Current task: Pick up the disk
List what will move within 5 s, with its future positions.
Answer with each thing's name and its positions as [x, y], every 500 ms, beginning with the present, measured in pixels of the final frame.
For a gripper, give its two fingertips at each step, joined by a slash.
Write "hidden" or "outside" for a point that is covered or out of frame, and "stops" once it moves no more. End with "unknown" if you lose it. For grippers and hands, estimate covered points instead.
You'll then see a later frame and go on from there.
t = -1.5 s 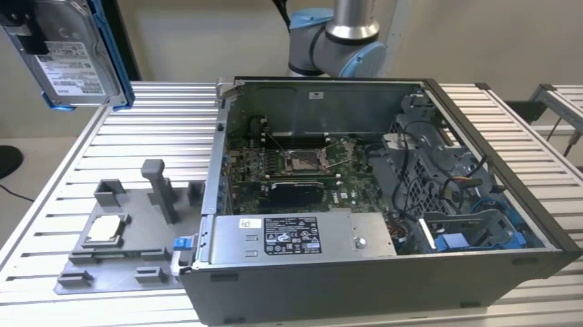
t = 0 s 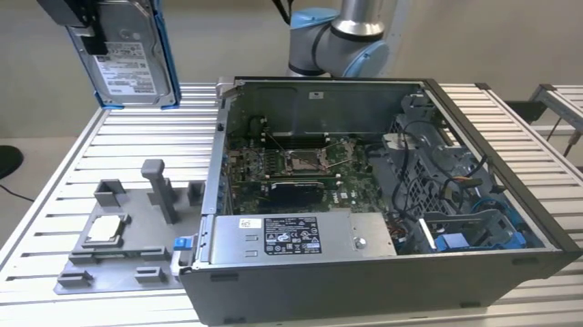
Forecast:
hard disk in blue caddy: [125, 53] [142, 53] [159, 53] [176, 53] [195, 53] [214, 53] [232, 53] [250, 54] [267, 54] [284, 54] [301, 55]
black robot gripper: [97, 53]/[102, 45] [116, 53]/[120, 45] [134, 53]/[138, 45] [153, 53]/[156, 45] [175, 54]/[178, 45] [194, 55]/[196, 47] [212, 56]/[214, 48] [230, 57]/[231, 49] [248, 58]/[249, 50] [266, 58]/[267, 50] [284, 59]/[284, 51]

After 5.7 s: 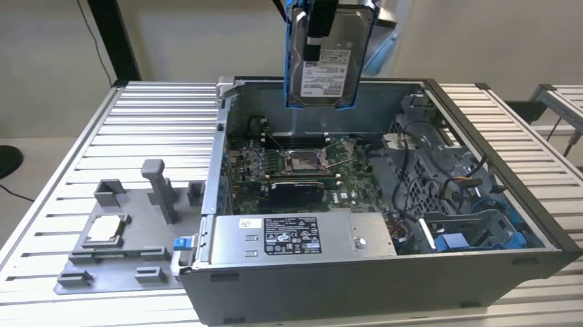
hard disk in blue caddy: [328, 55] [344, 55] [356, 56] [358, 58] [361, 59] [367, 63] [375, 69] [381, 74] [386, 82] [392, 90] [398, 99]
black robot gripper: [312, 59]/[311, 51] [327, 59]/[326, 51] [338, 60]/[336, 52] [341, 62]/[339, 54] [343, 64]/[341, 56] [349, 69]/[347, 60] [356, 75]/[354, 66] [362, 81]/[359, 72] [366, 90]/[363, 81] [371, 100]/[368, 90] [376, 111]/[373, 100]

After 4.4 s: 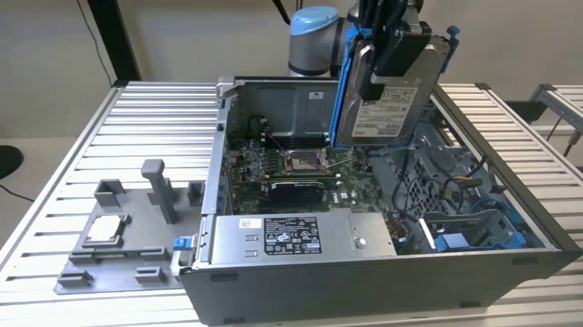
hard disk in blue caddy: [391, 88] [397, 97] [403, 106] [411, 118] [418, 129] [429, 133] [440, 135] [451, 139] [465, 142] [476, 146] [486, 148]
black robot gripper: [370, 98]/[367, 88] [375, 108]/[372, 98] [380, 119]/[377, 108] [387, 133]/[383, 122] [392, 145]/[389, 133] [403, 149]/[399, 137] [414, 151]/[410, 139] [427, 155]/[422, 144] [442, 159]/[436, 147] [456, 162]/[450, 150] [469, 165]/[462, 153]

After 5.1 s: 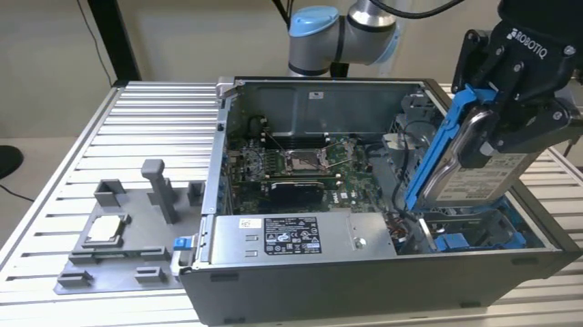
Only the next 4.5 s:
hard disk in blue caddy: [487, 149] [495, 154] [503, 159] [512, 162] [512, 165] [509, 168] [507, 171] stops
black robot gripper: [472, 165]/[465, 153] [485, 169]/[477, 157] [498, 173]/[489, 161] [508, 176]/[500, 164] [509, 179]/[501, 168] [507, 183]/[499, 171] [505, 185]/[497, 173] stops

